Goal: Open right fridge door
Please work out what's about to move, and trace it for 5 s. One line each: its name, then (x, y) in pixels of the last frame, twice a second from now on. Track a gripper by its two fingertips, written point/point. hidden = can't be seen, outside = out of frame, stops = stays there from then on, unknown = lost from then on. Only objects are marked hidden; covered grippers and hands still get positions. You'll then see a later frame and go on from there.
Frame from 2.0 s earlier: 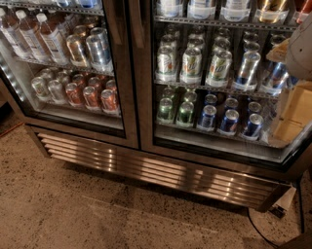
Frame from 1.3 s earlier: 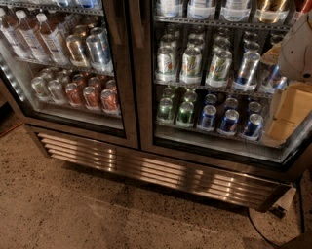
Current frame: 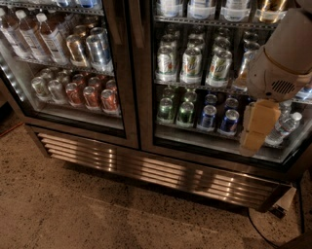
robot gripper: (234, 84)/(246, 154) (213, 89)/(223, 162) (205, 91)/(217, 165) (205, 93)/(223, 165) (209, 96)/(237, 166) (201, 96)/(230, 168) (182, 99)/(216, 175) (171, 101)/(207, 181) (175, 100)/(208, 182) (184, 99)/(206, 187) (186, 97)/(206, 186)

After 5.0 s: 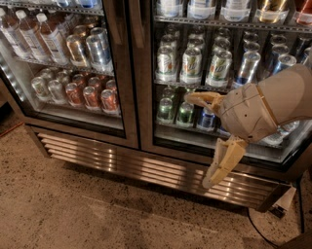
robot gripper: (186, 97)/(206, 186) (178, 110)/(199, 189) (174, 115)/(198, 191) (172, 117)/(200, 192) (170, 119)/(202, 193) (171, 118)/(201, 193) (177, 116)/(197, 195) (185, 114)/(193, 198) (188, 114)/(191, 199) (185, 106)/(188, 201) (183, 100)/(186, 203)

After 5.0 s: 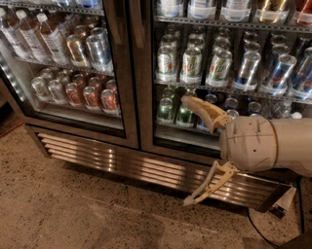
steel-framed glass fridge door: (223, 83) (223, 83) (223, 89) (224, 98) (223, 106) stops
robot gripper: (183, 100)/(186, 203) (180, 104)/(186, 200) (179, 106)/(185, 199) (180, 107)/(186, 200) (181, 107)/(186, 200) (181, 107)/(186, 200) (180, 106)/(185, 199) (180, 89)/(186, 191) (179, 83)/(186, 189) (186, 84)/(181, 188) (189, 84)/(179, 189)

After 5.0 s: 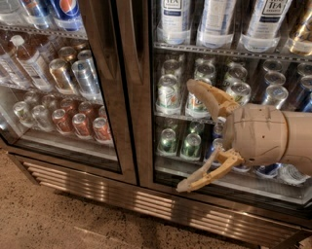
robot gripper: (189, 84)/(179, 189) (186, 87)/(178, 188) (185, 88)/(177, 187) (184, 76)/(175, 185) (182, 72)/(172, 183) (180, 68)/(169, 173) (179, 57)/(165, 148) (176, 50)/(161, 131) (172, 52)/(158, 129) (167, 54)/(156, 127) (153, 52)/(136, 125)

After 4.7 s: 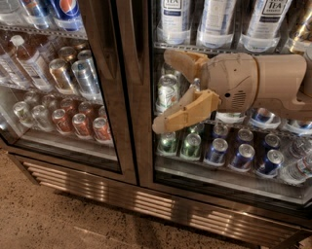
steel-framed glass fridge door: (223, 105) (223, 105) (223, 105) (225, 106) (231, 109) (237, 112) (239, 113) (239, 113) (239, 113) (239, 113) (234, 112)
robot gripper: (166, 55)/(155, 126) (147, 51)/(127, 125) (143, 48)/(119, 124) (147, 47)/(120, 123) (152, 48)/(120, 122) (156, 49)/(120, 121) (158, 49)/(121, 111) (158, 49)/(122, 96) (157, 49)/(123, 82) (157, 49)/(128, 75) (137, 57)/(129, 73)

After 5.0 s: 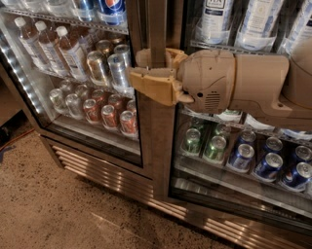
steel-framed glass fridge door: (234, 112) (229, 109) (226, 105) (205, 98) (144, 90) (144, 90) (144, 90) (143, 91) (143, 92) (142, 93) (140, 95)
robot gripper: (137, 57)/(129, 73) (127, 68)/(126, 77) (123, 73)/(124, 79) (121, 75)/(121, 80) (117, 79)/(118, 84) (118, 83)/(118, 89) (119, 88)/(119, 94) (119, 96)/(119, 102) (121, 113)/(121, 118) (122, 129)/(122, 135) (121, 146)/(121, 152)

